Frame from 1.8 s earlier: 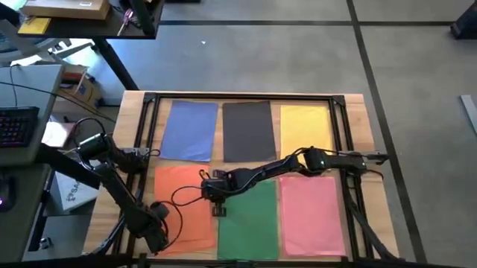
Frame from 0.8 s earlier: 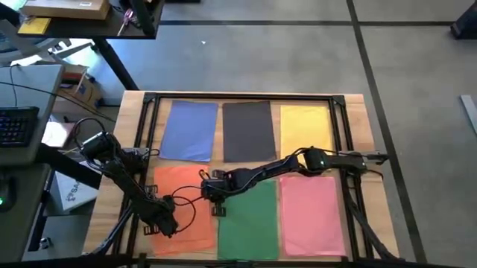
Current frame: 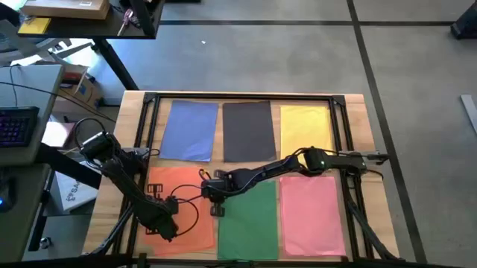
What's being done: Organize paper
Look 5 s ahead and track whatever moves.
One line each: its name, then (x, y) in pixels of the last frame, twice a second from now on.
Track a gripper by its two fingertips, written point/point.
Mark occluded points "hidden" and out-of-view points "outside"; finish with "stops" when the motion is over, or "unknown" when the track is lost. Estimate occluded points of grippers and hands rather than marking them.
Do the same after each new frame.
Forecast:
left gripper: (154, 194)/(151, 220) (152, 205)/(148, 229) (153, 210)/(151, 235) (158, 211)/(159, 235) (164, 216)/(167, 237) (171, 221)/(176, 240) (173, 234)/(179, 250) (170, 251)/(176, 262) (159, 247)/(166, 258) (154, 245)/(159, 255) (153, 245)/(158, 255)
right gripper: (216, 181)/(215, 204) (218, 187)/(217, 210) (216, 190)/(215, 214) (212, 191)/(210, 214) (214, 191)/(212, 213) (214, 193)/(213, 215) (215, 191)/(214, 214) (211, 190)/(212, 212) (211, 189)/(213, 211) (214, 185)/(214, 205) (213, 171)/(210, 190)

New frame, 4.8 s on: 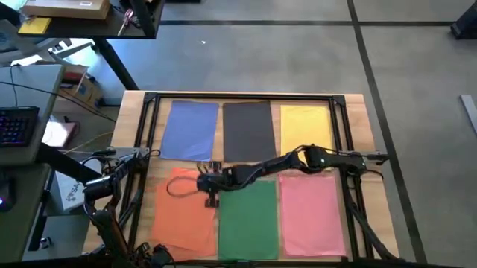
right gripper: (213, 176)/(212, 195) (212, 165)/(208, 182) (206, 165)/(204, 182) (217, 172)/(219, 190) (220, 182)/(224, 200) (217, 175)/(219, 193) (217, 165)/(216, 184) (214, 164)/(214, 182) (210, 163)/(211, 181) (210, 166)/(212, 184) (215, 171)/(217, 190)

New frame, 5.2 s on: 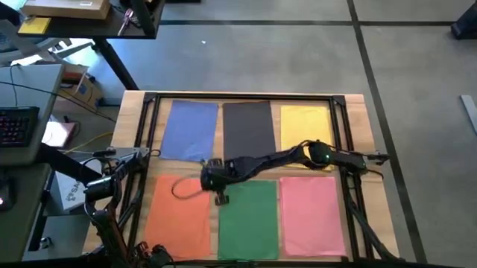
left gripper: (152, 245)/(157, 255) (152, 236)/(155, 247) (152, 229)/(155, 242) (153, 227)/(156, 240) (152, 227)/(155, 240) (151, 232)/(154, 244) (152, 233)/(155, 245) (153, 235)/(156, 246) (152, 237)/(156, 249) (156, 241)/(161, 253) (158, 241)/(163, 253)
right gripper: (218, 173)/(219, 192) (218, 192)/(222, 211) (217, 204)/(222, 223) (215, 206)/(220, 225) (216, 207)/(221, 225) (218, 209)/(223, 227) (217, 209)/(222, 228) (218, 209)/(222, 227) (215, 204)/(219, 222) (210, 181)/(212, 200) (210, 160)/(209, 179)

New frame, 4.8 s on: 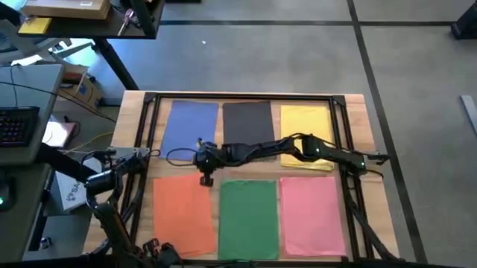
left gripper: (161, 242)/(166, 254) (153, 239)/(158, 252) (155, 248)/(160, 259) (153, 246)/(159, 257) (150, 245)/(155, 256) (147, 244)/(153, 256) (146, 243)/(151, 255) (145, 242)/(150, 254) (144, 239)/(148, 251) (145, 233)/(149, 246) (150, 227)/(154, 241)
right gripper: (209, 159)/(207, 178) (211, 162)/(211, 180) (212, 164)/(212, 181) (212, 164)/(212, 182) (212, 164)/(212, 182) (212, 164)/(212, 182) (214, 163)/(213, 181) (216, 160)/(214, 178) (219, 177)/(219, 195) (221, 198)/(225, 216) (220, 200)/(225, 218)

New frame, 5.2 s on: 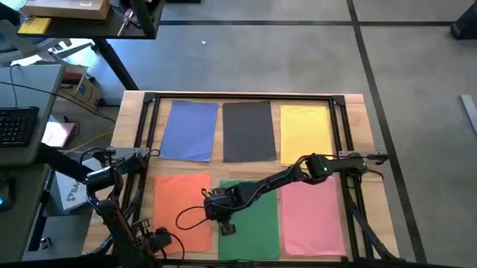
left gripper: (152, 226)/(156, 240) (152, 226)/(157, 241) (155, 224)/(161, 240) (167, 217)/(175, 234) (166, 212)/(173, 231) (163, 211)/(170, 230) (160, 211)/(168, 229) (159, 211)/(167, 228) (161, 210)/(172, 228) stops
right gripper: (220, 199)/(224, 218) (223, 187)/(227, 207) (229, 178)/(233, 199) (245, 192)/(249, 215) (249, 199)/(249, 221) (251, 199)/(250, 220) (252, 198)/(252, 220) (257, 197)/(257, 219) (280, 195)/(280, 217) (312, 191)/(308, 212) (313, 194)/(314, 214)

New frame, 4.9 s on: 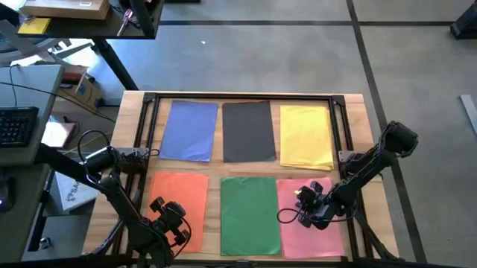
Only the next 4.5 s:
left gripper: (165, 209)/(175, 227) (165, 209)/(175, 227) (165, 209)/(175, 227) (165, 209)/(175, 227) (165, 209)/(175, 227) (170, 211)/(180, 228) (177, 212)/(187, 229) (191, 178)/(192, 180) (193, 164)/(193, 166) (195, 149)/(195, 152)
right gripper: (312, 194)/(314, 214) (314, 193)/(315, 213) (311, 194)/(311, 215) (291, 202)/(290, 224) (272, 207)/(267, 227) (271, 206)/(268, 227) (275, 204)/(275, 226) (295, 179)/(296, 182) (303, 167)/(303, 169) (310, 155)/(310, 157)

